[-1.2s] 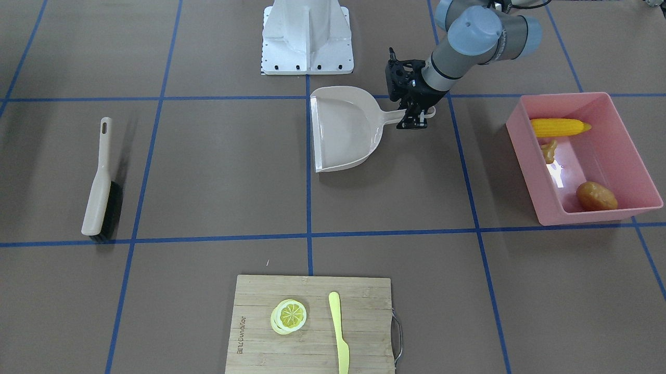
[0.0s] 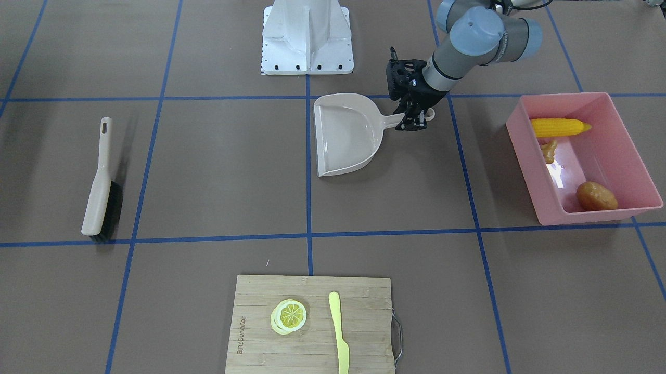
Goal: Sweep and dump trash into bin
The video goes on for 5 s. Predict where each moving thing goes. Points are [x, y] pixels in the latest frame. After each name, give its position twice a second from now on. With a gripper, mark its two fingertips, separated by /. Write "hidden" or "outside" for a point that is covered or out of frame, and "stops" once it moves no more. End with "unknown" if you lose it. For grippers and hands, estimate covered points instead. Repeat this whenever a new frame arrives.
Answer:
robot's left gripper: [395, 131]/[393, 117] [397, 135]/[393, 106] [402, 135]/[396, 104] [439, 156]/[418, 125] [525, 182]/[481, 163] [627, 176]/[574, 168] outside/[637, 137] outside/[664, 113] outside stops

